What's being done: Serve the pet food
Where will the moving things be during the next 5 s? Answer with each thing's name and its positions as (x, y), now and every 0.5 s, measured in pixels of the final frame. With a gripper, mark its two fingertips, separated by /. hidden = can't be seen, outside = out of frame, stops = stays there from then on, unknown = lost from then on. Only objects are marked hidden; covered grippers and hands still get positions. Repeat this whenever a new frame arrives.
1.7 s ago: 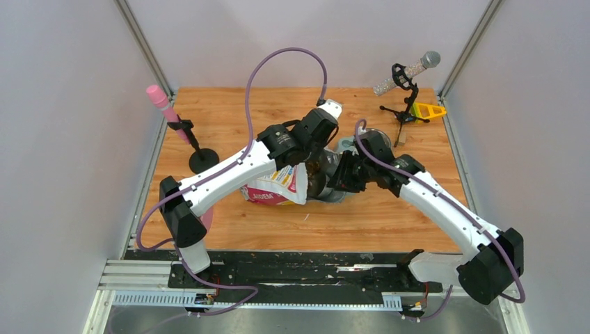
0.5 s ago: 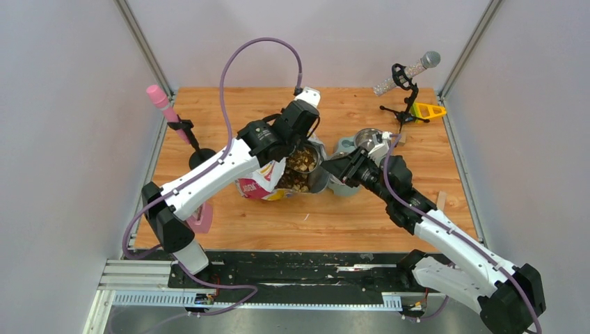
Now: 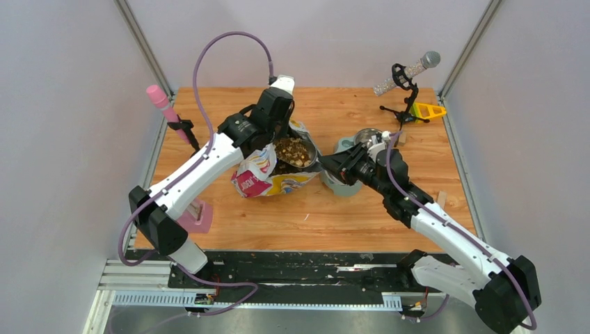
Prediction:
pet food bag: (277, 164) (273, 165) (269, 165) (265, 166) stops
metal scoop: (301, 154) (302, 156) (304, 158) (305, 160) (321, 153) (336, 148) (352, 149) (360, 165) (359, 171) stops
robot's left gripper: (279, 124)/(279, 124) (268, 126)/(268, 126) (268, 126)/(268, 126) (266, 128)/(266, 128) (267, 128)/(267, 128) (265, 128)/(265, 128) (264, 128)/(264, 128) stops
robot's right gripper: (320, 158)/(321, 162) (316, 163)/(317, 167) (320, 166)/(321, 170) (328, 165)/(329, 169) (340, 164)/(341, 167) (358, 159)/(359, 163) (367, 160)/(369, 165) (371, 174)/(373, 179) (369, 177)/(371, 182) (367, 171)/(371, 175) (368, 168)/(373, 172)

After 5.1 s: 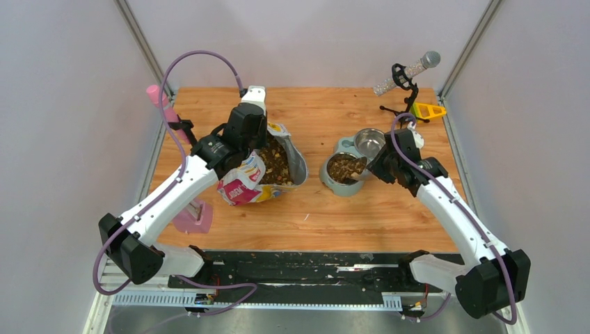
metal scoop: (356, 170) (359, 167) (361, 163) (364, 162) (367, 161) (363, 153) (339, 154) (307, 168) (292, 176) stops
robot's left gripper: (261, 131)/(261, 131) (261, 131)/(261, 131) (261, 132)/(261, 132) (262, 132)/(262, 132) (263, 132)/(263, 132) (263, 133)/(263, 133) (271, 134)/(271, 134) (277, 136)/(277, 136) (283, 143)/(283, 143) stops
robot's right gripper: (368, 167)/(373, 170) (367, 161)/(372, 164) (363, 159)/(368, 162) (371, 159)/(377, 161) (369, 153)/(375, 155) (371, 154)/(377, 156) (369, 148)/(374, 150) (323, 168)/(328, 170) (300, 171)/(306, 173) (292, 165)/(297, 169) (302, 168)/(305, 171)

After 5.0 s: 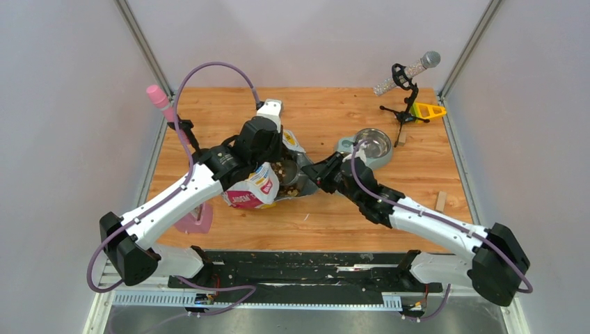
metal scoop: (290, 172) (296, 172) (300, 174) (301, 178) (303, 176) (309, 175) (311, 176) (324, 169) (341, 163) (356, 162) (364, 164)
robot's right gripper: (303, 168)/(306, 171) (321, 171)/(323, 175) (325, 175)/(326, 178) (325, 174)/(327, 177) (331, 173)/(332, 177) (335, 176)/(335, 180) (337, 179)/(337, 183) (348, 177)/(347, 180) (366, 171)/(366, 174) (376, 171)/(378, 175) (381, 171)/(383, 176)

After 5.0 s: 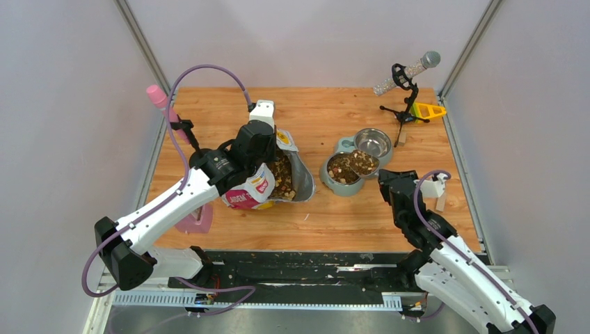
robot's right gripper: (381, 171)/(383, 176) (374, 174)/(377, 178) (369, 165)/(372, 170) (372, 165)/(376, 169) (376, 164)/(380, 169) (378, 163)/(383, 167) (373, 161)/(378, 164) (376, 161)/(382, 165) (374, 157)/(380, 160) (366, 151)/(372, 154) (370, 153)/(376, 155)

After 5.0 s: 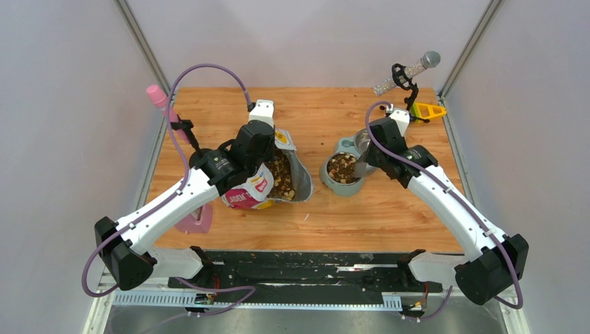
metal scoop: (362, 164) (365, 161) (340, 158) (302, 173) (287, 182) (287, 180) (290, 176) (293, 176) (298, 178) (303, 182) (305, 177)
robot's right gripper: (371, 154)/(377, 155) (375, 151)/(381, 153) (374, 149)/(378, 152) (314, 169)/(319, 170) (294, 164)/(301, 165) (294, 160)/(300, 163) (299, 164)/(302, 167) (308, 167)/(310, 171) (320, 168)/(322, 171) (331, 173)/(332, 177) (334, 168)/(335, 171)

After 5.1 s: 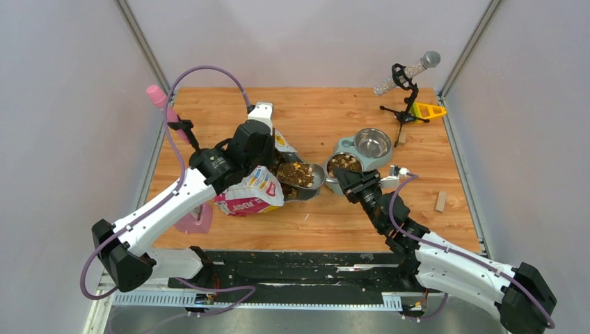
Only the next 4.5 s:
metal scoop: (305, 176) (309, 175) (316, 174) (324, 173) (327, 173) (325, 171) (337, 157) (361, 141) (384, 143) (389, 149)
robot's right gripper: (334, 168)/(335, 171) (341, 168)/(341, 171) (346, 167)/(346, 169) (356, 166)/(356, 169) (358, 167)/(357, 170) (355, 166)/(355, 169) (374, 153)/(372, 156) (396, 142)/(396, 146) (418, 146)/(417, 151) (417, 151)/(417, 156)

